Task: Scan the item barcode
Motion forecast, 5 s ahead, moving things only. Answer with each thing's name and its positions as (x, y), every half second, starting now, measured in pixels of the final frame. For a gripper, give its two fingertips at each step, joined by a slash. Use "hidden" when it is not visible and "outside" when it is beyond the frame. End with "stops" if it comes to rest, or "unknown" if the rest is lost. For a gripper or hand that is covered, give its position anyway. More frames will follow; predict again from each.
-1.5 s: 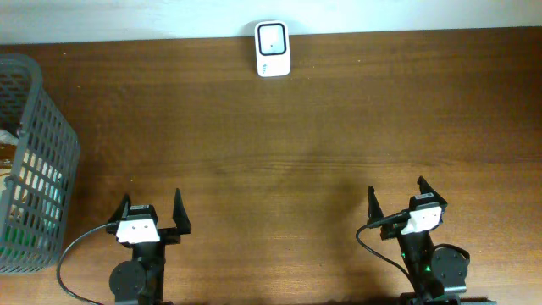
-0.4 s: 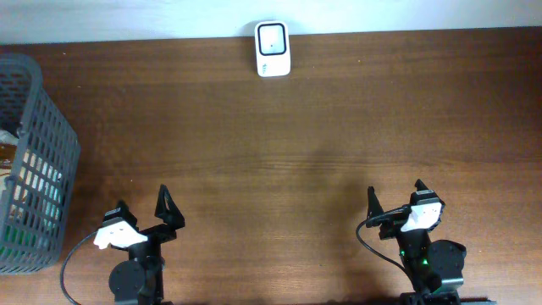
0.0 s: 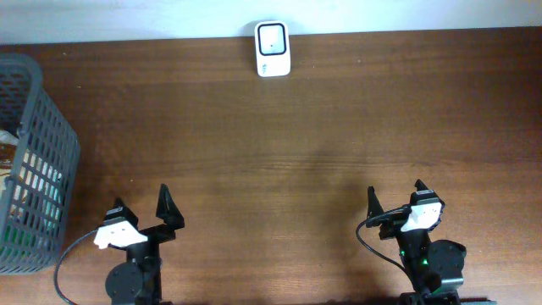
green-lidded jar: (17, 241) hidden hidden hidden hidden hidden hidden hidden (336, 157) stops
robot's left gripper: (120, 201)/(161, 187) (103, 96)/(156, 89) outside outside/(9, 206) (2, 269)/(30, 228) (14, 262)/(31, 237) outside (277, 107)/(304, 110) (328, 153)/(352, 161) (142, 41)/(195, 27) outside/(1, 166)

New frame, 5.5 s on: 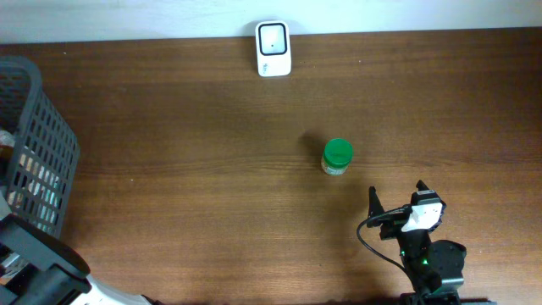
beige and brown food pouch: (12, 171) (10, 170) (8, 169) (7, 168) hidden (292, 149) stops
white tube with gold cap: (24, 167) (24, 167) (24, 167) (24, 167) (24, 167) (24, 167) (24, 167) (24, 167) (25, 167) (84, 148) (226, 102)
robot's left gripper: outside/(10, 191) outside/(3, 189) outside/(17, 205) outside (5, 39)/(5, 39) (284, 153)/(284, 153) (230, 90)/(272, 78) outside (22, 176)/(46, 146) (9, 151)/(11, 148) (224, 110)/(227, 110)

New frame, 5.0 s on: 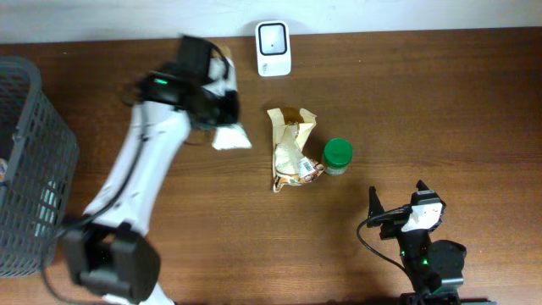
white tube with gold cap: (226, 102) (254, 159) (251, 163) stops
small orange pack: (2, 169) (2, 169) (2, 169) hidden hidden hidden (222, 160) (228, 178) stops
robot's left gripper: (224, 110)/(227, 110) (245, 147)/(268, 142) outside outside/(9, 168) (3, 172)/(3, 172) outside (233, 154)/(233, 154) outside/(7, 91) (3, 212)/(32, 183) (32, 214)/(53, 193) (2, 225)/(23, 209)

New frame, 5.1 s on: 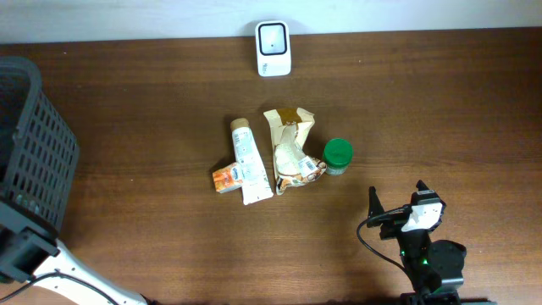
robot's left gripper: (2, 221)/(25, 205) (23, 225)/(25, 223) outside (191, 137)/(192, 137) (180, 145)/(210, 137) (103, 104)/(150, 94) stops
robot's right gripper: (373, 188)/(415, 182) (373, 188)/(415, 182) (373, 188)/(416, 182) (373, 188)/(416, 182) (373, 188)/(416, 182) (373, 188)/(416, 182) (369, 147)/(414, 132) (322, 139)/(352, 137) (333, 159)/(358, 157) (322, 143)/(353, 126) (323, 143)/(360, 152)

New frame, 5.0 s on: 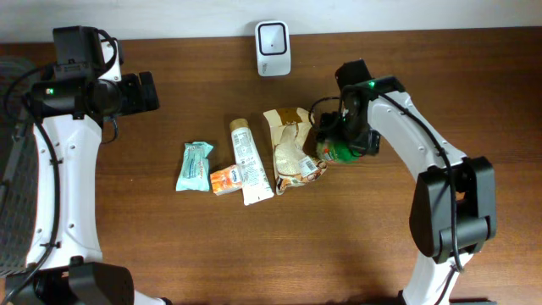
green-lidded jar: (337, 150) (318, 144) (333, 146) (345, 148) (341, 148) (331, 134) (305, 82) (278, 12) hidden hidden hidden
robot's right gripper: (322, 141)/(358, 150) (308, 126)/(347, 128) (314, 144)/(341, 140) (329, 151)/(358, 136) (329, 142)/(356, 145) (329, 114)/(343, 115) (314, 89)/(321, 94) (269, 14)/(288, 5) (264, 12)/outside (257, 30)/(261, 14) outside

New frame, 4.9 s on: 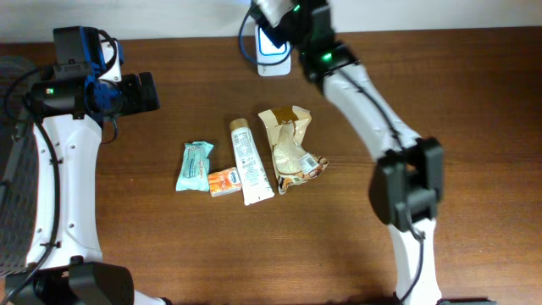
green-lidded jar: hidden (429, 125) (412, 157) (412, 157) (412, 157) hidden (412, 157) stops
beige and brown food pouch: (291, 148) (291, 148) (291, 148) (299, 145) (302, 142) (296, 141) (296, 144) (291, 145) (311, 147) stops
robot's left gripper: (105, 104)/(152, 94) (105, 104)/(152, 94) (105, 104)/(152, 94) (105, 104)/(152, 95) (105, 104)/(152, 95) (128, 78)/(169, 72) (281, 124)/(281, 124) (285, 135)/(285, 135) (277, 126)/(277, 126) (263, 93)/(263, 93) (245, 102)/(245, 102)
robot's right gripper: (256, 8)/outside (426, 108)/(443, 114) (412, 118)/(442, 130) (263, 163)/(273, 161) (297, 121)/(309, 122) (334, 147)/(352, 148) (323, 120)/(340, 129) (303, 124)/(312, 131) (299, 130)/(299, 130) (323, 110)/(323, 110) (319, 119)/(334, 124)

